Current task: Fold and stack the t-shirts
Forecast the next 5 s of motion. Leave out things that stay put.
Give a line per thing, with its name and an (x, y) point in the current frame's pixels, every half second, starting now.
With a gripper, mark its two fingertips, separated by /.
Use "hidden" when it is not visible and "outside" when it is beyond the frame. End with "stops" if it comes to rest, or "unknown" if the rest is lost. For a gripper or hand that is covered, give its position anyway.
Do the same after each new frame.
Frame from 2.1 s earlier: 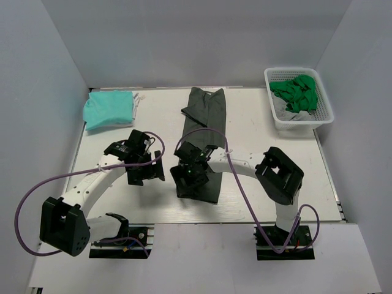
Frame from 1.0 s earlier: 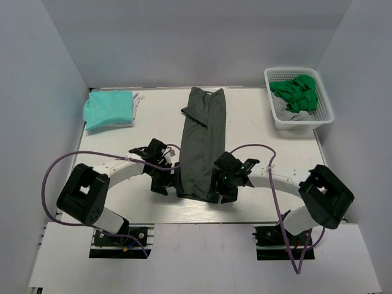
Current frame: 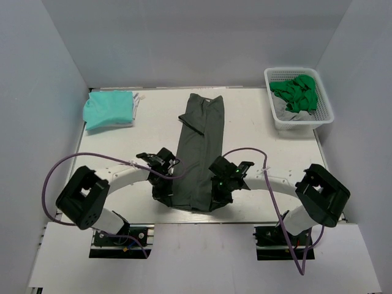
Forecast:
dark grey t-shirt: (199, 153) (198, 145) (198, 139) (199, 134) stops
robot's left gripper: (171, 205)/(171, 205) (174, 183)/(174, 183) (182, 151)/(182, 151) (182, 138)/(182, 138) (184, 138)/(185, 138) (169, 127)/(186, 120) (149, 151)/(169, 145) (144, 159)/(164, 152) (149, 160)/(168, 154) (161, 161)/(179, 156) (165, 164)/(179, 161)
robot's right gripper: (211, 209)/(211, 209) (200, 191)/(200, 191) (208, 162)/(208, 162) (211, 148)/(211, 148) (210, 143)/(214, 144) (207, 129)/(222, 134) (178, 138)/(191, 138) (175, 133)/(188, 132) (179, 126)/(193, 126) (206, 162)/(221, 164) (206, 168)/(220, 172)

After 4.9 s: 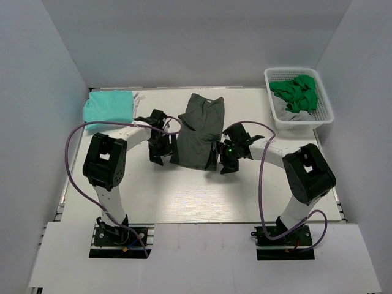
dark grey t-shirt: (200, 134) (200, 134) (200, 141) (196, 162) (193, 169) (191, 171) (191, 163) (193, 154) (195, 152) stops
robot's left gripper: (164, 165)/(179, 161) (175, 165)/(177, 164) (172, 173)/(172, 173) (163, 175)/(163, 175) (165, 163)/(165, 163) (170, 150)/(170, 150) (177, 136)/(177, 136) (183, 130)/(183, 130) (173, 127)/(190, 120) (179, 136)/(195, 129) (178, 146)/(193, 139)
robot's right gripper: (206, 168)/(221, 172) (211, 169)/(213, 170) (214, 175)/(214, 175) (211, 191)/(211, 191) (210, 192)/(210, 192) (208, 180)/(208, 180) (211, 164)/(211, 164) (214, 148)/(215, 149) (219, 129)/(230, 135) (203, 135)/(214, 140) (208, 136)/(218, 144)

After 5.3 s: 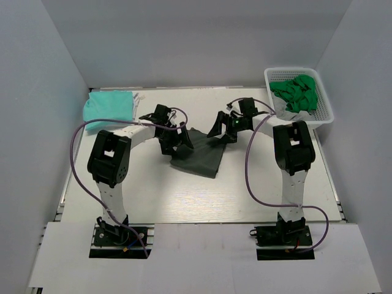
dark grey t-shirt: (198, 153) (200, 156) (200, 157) (200, 157) (200, 157) (200, 156) (203, 156) (209, 155) (206, 151) (194, 144) (165, 128)
robot's left gripper: (177, 155)/(193, 148) (172, 145)/(189, 139) (183, 140)/(200, 135) (185, 141)/(201, 135) (177, 135)/(194, 131) (172, 160)/(189, 157) (185, 157)/(201, 154) (188, 158)/(199, 159) (198, 157)/(200, 157) (176, 135)/(179, 136) (147, 116)/(149, 117)
robot's right gripper: (208, 137)/(218, 142) (209, 135)/(221, 138) (202, 162)/(212, 163) (203, 176)/(211, 179) (203, 159)/(211, 159) (207, 159)/(216, 159) (210, 159)/(220, 160) (215, 160)/(225, 160) (220, 161)/(231, 162) (226, 146)/(240, 146) (232, 132)/(249, 132)

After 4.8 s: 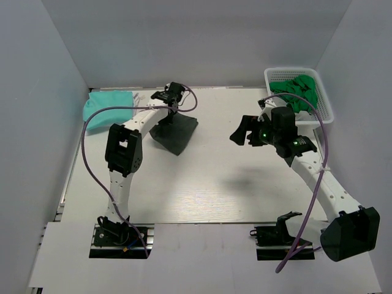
dark grey t-shirt: (173, 132) (152, 113) (134, 86) (128, 91) (132, 92) (122, 99) (115, 105) stops
robot's left gripper: (157, 123)/(160, 123) (139, 99)/(141, 100) (117, 77)/(119, 77) (112, 86)/(115, 86) (120, 82)/(123, 82) (106, 93)/(109, 92) (87, 110)/(105, 104) (89, 103)/(106, 95) (120, 103)/(132, 95) (128, 112)/(134, 105) (124, 96)/(130, 91)
robot's right gripper: (231, 136)/(247, 136) (232, 124)/(249, 124) (231, 119)/(249, 119) (229, 115)/(246, 116) (229, 115)/(245, 116) (228, 111)/(244, 112) (228, 108)/(245, 109) (228, 109)/(245, 109) (227, 116)/(244, 116) (229, 116)/(246, 117) (231, 112)/(249, 113)

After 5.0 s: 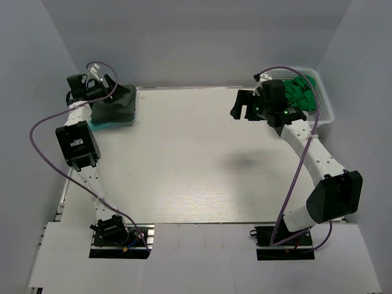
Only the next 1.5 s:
robot's left gripper: (124, 96)/(130, 91) (126, 86)/(131, 82) (127, 90)/(133, 84) (110, 62)/(126, 54)
robot's right gripper: (231, 112)/(249, 113) (230, 111)/(247, 112) (228, 114)/(245, 115) (231, 120)/(248, 121)

